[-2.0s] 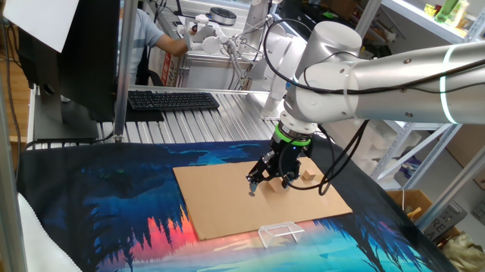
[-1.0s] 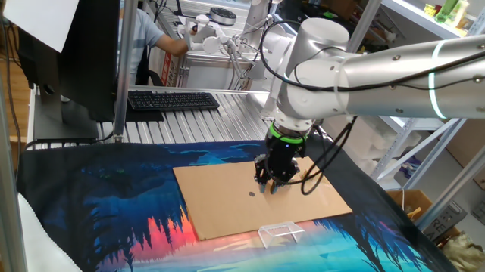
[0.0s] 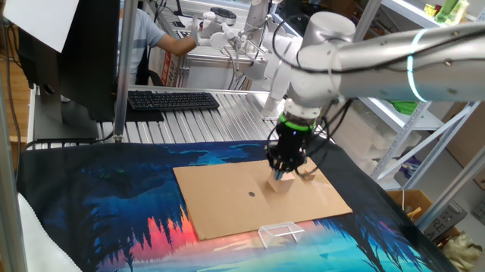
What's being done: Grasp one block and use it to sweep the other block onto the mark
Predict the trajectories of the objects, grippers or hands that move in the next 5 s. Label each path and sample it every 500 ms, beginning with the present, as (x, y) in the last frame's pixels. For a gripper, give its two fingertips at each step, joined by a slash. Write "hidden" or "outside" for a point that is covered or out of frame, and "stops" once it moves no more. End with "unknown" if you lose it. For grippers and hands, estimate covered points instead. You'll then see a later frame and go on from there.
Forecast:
gripper: (276, 179)/(276, 179) (280, 168)/(286, 170) (283, 165)/(285, 165) (283, 166)/(283, 166) (283, 165)/(283, 165) stops

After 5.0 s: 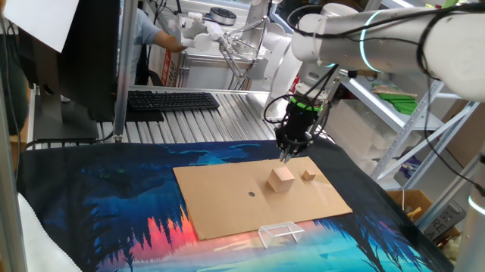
gripper: (283, 162)/(283, 162) (280, 161)/(286, 164) (281, 161)/(286, 164) (287, 156)/(292, 159) (299, 149)/(307, 155) (304, 147)/(311, 153) (301, 147)/(310, 156) (301, 151)/(310, 161) (303, 153)/(312, 162) (303, 155)/(313, 165) (303, 160)/(313, 170)

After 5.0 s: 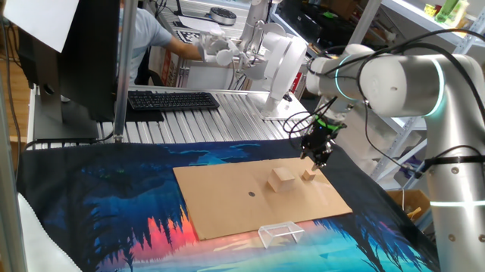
gripper: (303, 159)/(312, 169) (304, 164)/(314, 174) (304, 165)/(314, 176) (304, 168)/(312, 177) (305, 170)/(311, 177) (304, 171)/(311, 178) (305, 173)/(310, 177) (305, 171)/(310, 176) (305, 172)/(310, 177) (302, 176)/(306, 181) (300, 179)/(304, 184)

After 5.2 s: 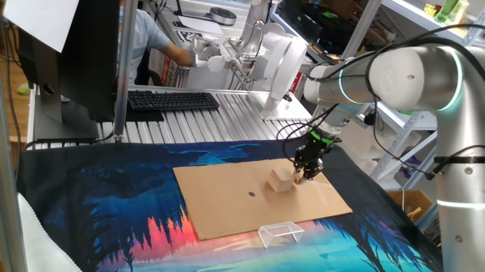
large wooden block: (281, 179) (280, 180) (277, 180) (272, 181) (267, 182) (262, 182) (258, 183) (256, 184) stops
small wooden block: (299, 178) (294, 178) (289, 178) (284, 179) (279, 180) (276, 181) (272, 181) (270, 181) stops
gripper: (296, 178)/(300, 183) (291, 179)/(295, 184) (287, 179)/(291, 184) (282, 178)/(286, 183) (277, 180)/(280, 185) (272, 180)/(275, 186) (269, 180)/(273, 185) (268, 179)/(271, 185) stops

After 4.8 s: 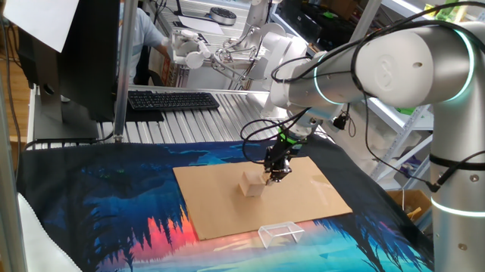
small wooden block: (267, 180) (267, 179) (266, 171) (264, 160) (261, 157) (261, 156) (261, 156) (261, 155) (261, 156) (261, 156) (258, 157)
gripper: (266, 178)/(269, 184) (265, 178)/(269, 183) (266, 169)/(269, 174) (262, 158)/(266, 163) (260, 157)/(264, 162) (259, 155)/(262, 160) (259, 155)/(263, 160) (258, 155)/(264, 159) (257, 156)/(264, 159) (257, 157)/(264, 159) (247, 158)/(254, 159)

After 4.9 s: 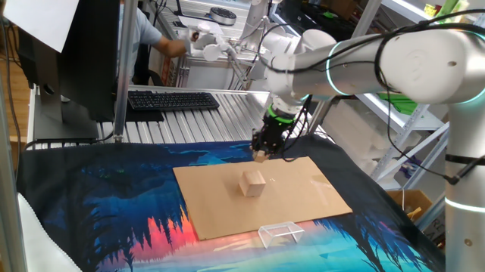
small wooden block: (260, 157) (249, 157) (242, 158) (242, 161) (243, 164) (245, 167) (247, 171) (248, 174) (248, 176) stops
gripper: (254, 158)/(260, 159) (239, 157)/(246, 158) (237, 158)/(244, 159) (237, 163)/(244, 163) (239, 167)/(246, 168) (240, 169)/(247, 169) (241, 173)/(248, 174) (243, 177)/(250, 178) stops

